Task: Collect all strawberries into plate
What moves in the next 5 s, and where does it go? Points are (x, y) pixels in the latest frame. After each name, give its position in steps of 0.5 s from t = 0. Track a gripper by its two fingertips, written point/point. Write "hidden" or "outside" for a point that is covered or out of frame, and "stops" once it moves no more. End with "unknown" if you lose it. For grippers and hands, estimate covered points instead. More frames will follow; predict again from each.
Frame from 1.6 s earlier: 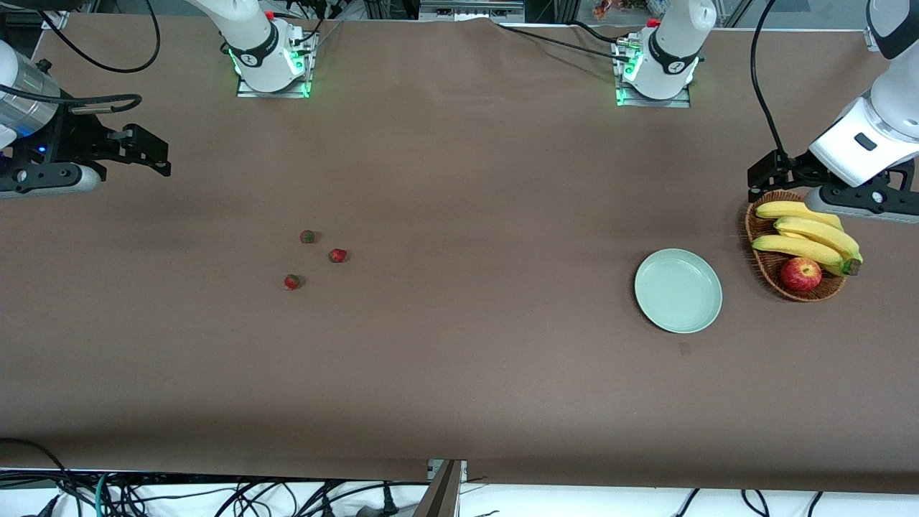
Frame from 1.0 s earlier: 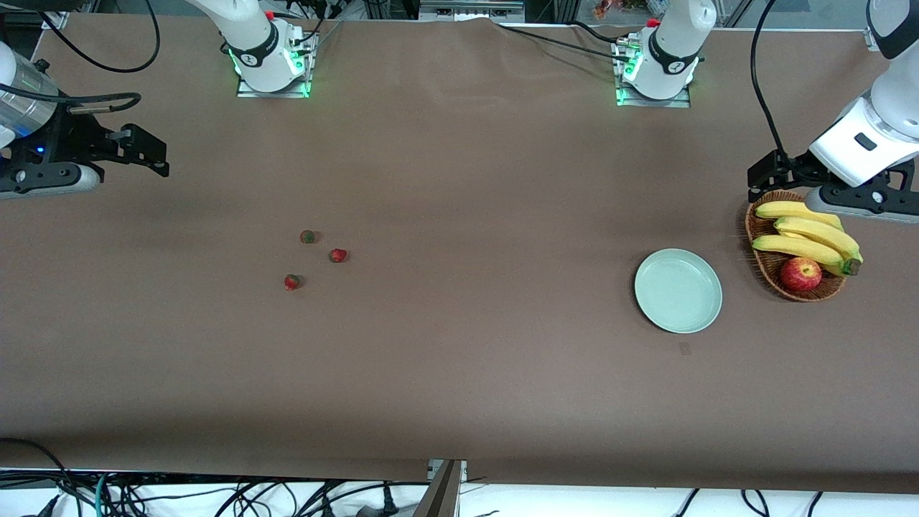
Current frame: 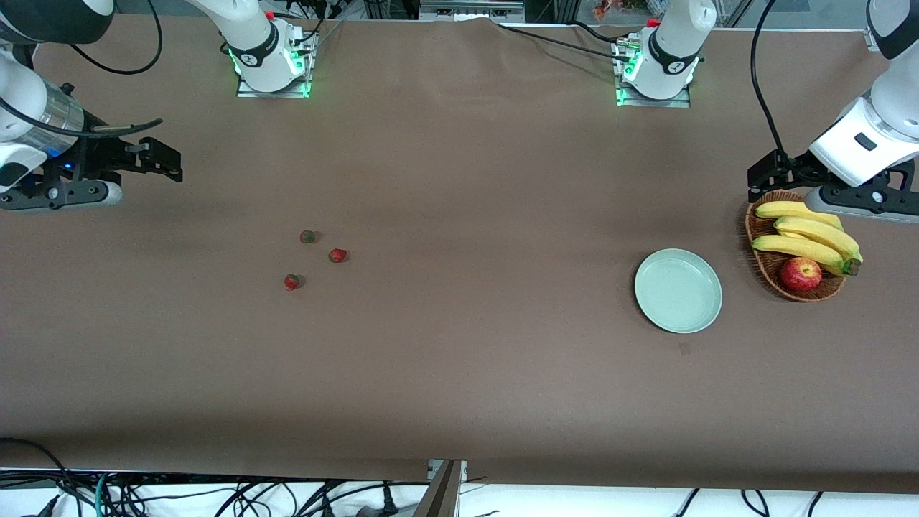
red strawberry: (292, 281) (292, 281) (292, 281) (292, 281) (292, 283) (302, 292) (385, 298) (465, 286) (524, 274) (535, 290) (534, 294)
robot's left gripper: (749, 200)/(807, 207) (749, 200)/(807, 207) (749, 200)/(807, 207) (749, 200)/(807, 207) (749, 200)/(807, 207) (749, 200)/(807, 207) (749, 200)/(807, 207) (749, 200)/(807, 208) (749, 200)/(807, 207) (744, 200)/(800, 208) (684, 215)/(734, 227)
robot's right gripper: (123, 182)/(178, 178) (172, 225)/(221, 223) (243, 276)/(282, 278) (265, 280)/(300, 283) (278, 280)/(299, 282) (295, 292)/(307, 294) (382, 298)/(394, 302) (477, 286)/(488, 291) (522, 266)/(535, 272) (522, 264)/(540, 273) (451, 281)/(480, 296)

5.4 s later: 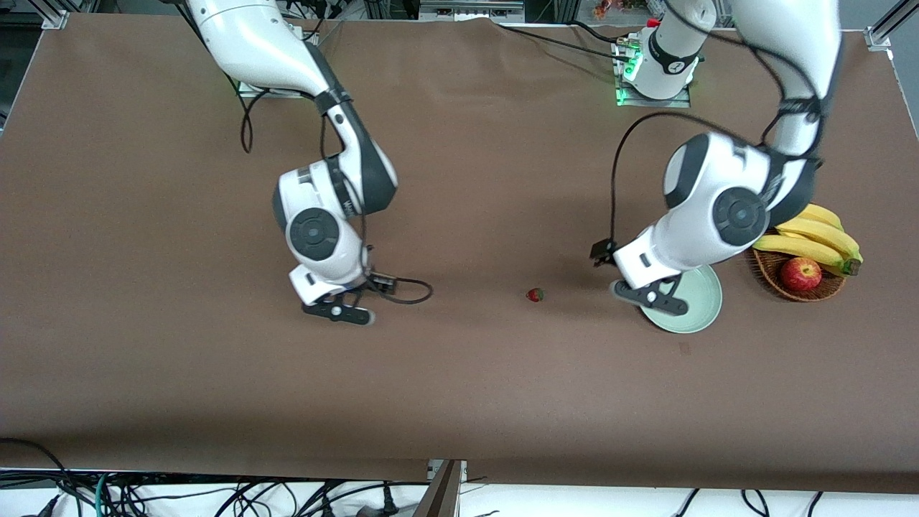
red strawberry: (534, 294) (534, 294) hidden hidden hidden hidden hidden hidden (668, 293) stops
red strawberry: hidden (337, 256) (337, 256) (339, 259) (388, 265) (470, 270) (513, 278) (506, 290) (499, 301) (497, 306) hidden
robot's left gripper: (596, 263)/(637, 276) (531, 290)/(567, 302) (515, 292)/(545, 302) (526, 297)/(540, 302) (587, 286)/(601, 292) (662, 293)/(674, 301) (653, 290)/(671, 304) (650, 287)/(684, 311) (574, 276)/(612, 290) (511, 301)/(549, 309) (479, 300)/(515, 306)
robot's right gripper: (350, 284)/(383, 291) (316, 268)/(346, 274) (326, 255)/(354, 262) (334, 254)/(346, 257) (381, 271)/(394, 274) (484, 273)/(495, 278) (518, 272)/(528, 276) (474, 265)/(509, 279) (343, 275)/(385, 281) (275, 250)/(312, 255) (296, 235)/(328, 240)

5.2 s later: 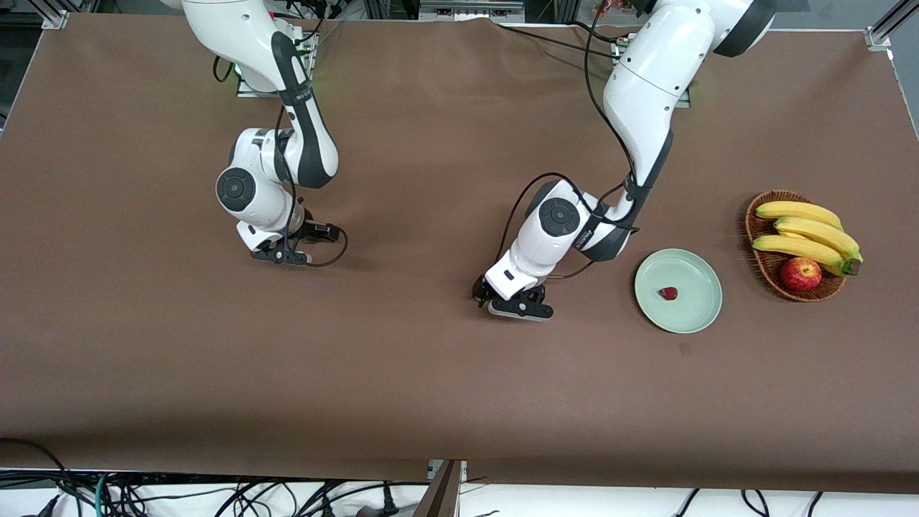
robot's left gripper: (479, 303)/(514, 309) (493, 312)/(505, 314) (517, 315)/(528, 316) (616, 309)/(628, 314) (676, 308)/(685, 316) (682, 312)/(698, 326) (638, 297)/(670, 322) (554, 283)/(592, 294) (497, 275)/(534, 276) (491, 279)/(526, 279) (500, 281)/(513, 279)
robot's right gripper: (302, 234)/(331, 239) (309, 237)/(321, 239) (333, 257)/(345, 258) (425, 282)/(438, 287) (499, 275)/(510, 281) (486, 269)/(515, 285) (414, 269)/(450, 290) (303, 238)/(349, 254) (217, 210)/(270, 217) (141, 181)/(194, 186) (145, 177)/(197, 179)

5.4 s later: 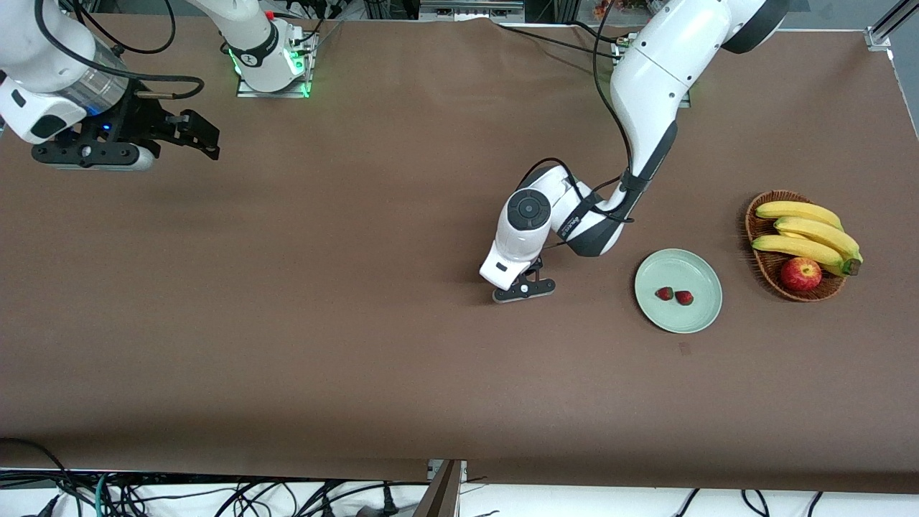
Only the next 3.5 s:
robot's left gripper: (499, 279)/(510, 277) (541, 282)/(553, 281) (621, 285)/(634, 287) (670, 285)/(684, 289) (664, 288)/(702, 299) (687, 281)/(737, 296) (730, 260)/(788, 269) (748, 196)/(806, 201)
robot's right gripper: (161, 155)/(215, 157) (133, 160)/(188, 160) (114, 161)/(170, 162) (91, 163)/(149, 164) (107, 179)/(167, 180) (111, 178)/(170, 181) stops

